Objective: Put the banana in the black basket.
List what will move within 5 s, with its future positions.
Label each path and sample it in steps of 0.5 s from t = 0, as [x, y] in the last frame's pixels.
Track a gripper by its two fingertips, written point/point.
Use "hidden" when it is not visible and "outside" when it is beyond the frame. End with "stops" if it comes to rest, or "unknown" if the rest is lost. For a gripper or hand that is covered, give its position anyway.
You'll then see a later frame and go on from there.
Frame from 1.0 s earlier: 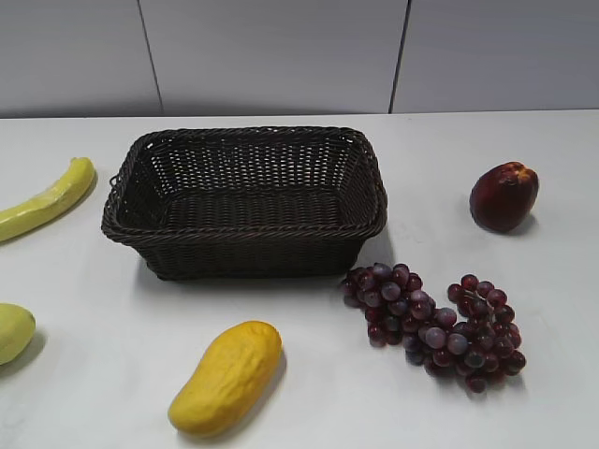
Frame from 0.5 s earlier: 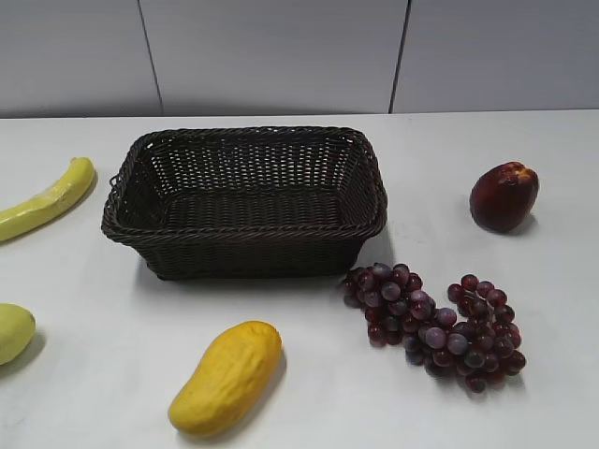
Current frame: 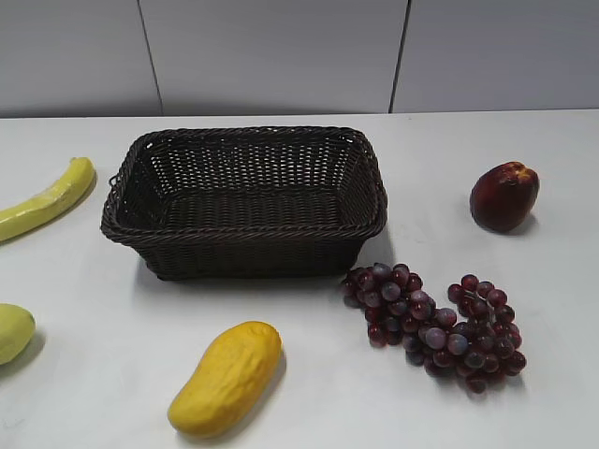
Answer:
yellow banana: [43, 203] [43, 203] [43, 203] [43, 203] [43, 203] [43, 203] [42, 204] [41, 205] [25, 181] [33, 147] [112, 97]
robot's left gripper: outside outside outside outside outside/[7, 168] outside/[54, 147] [27, 166]/[79, 177] [41, 188]/[89, 199] [49, 197]/[78, 204] [10, 106]/[44, 115] [96, 45]/[131, 60]

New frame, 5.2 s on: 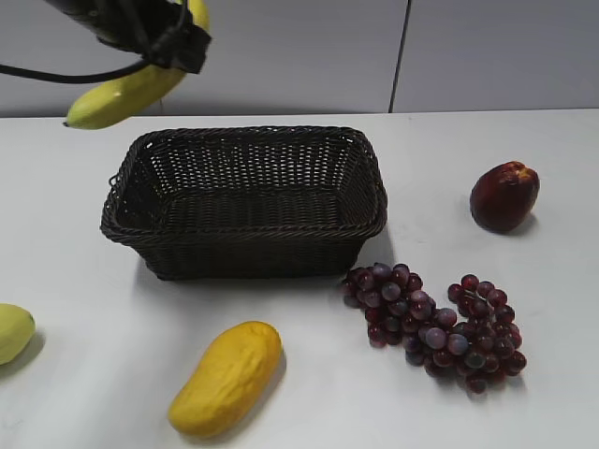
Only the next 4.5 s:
yellow banana: [144, 78] [217, 148] [251, 198] [263, 210] stops
robot's left gripper: [165, 46]/[198, 64] [254, 105]/[281, 127] [246, 122]/[290, 157] [186, 51]/[236, 88] outside/[29, 77] outside outside stops

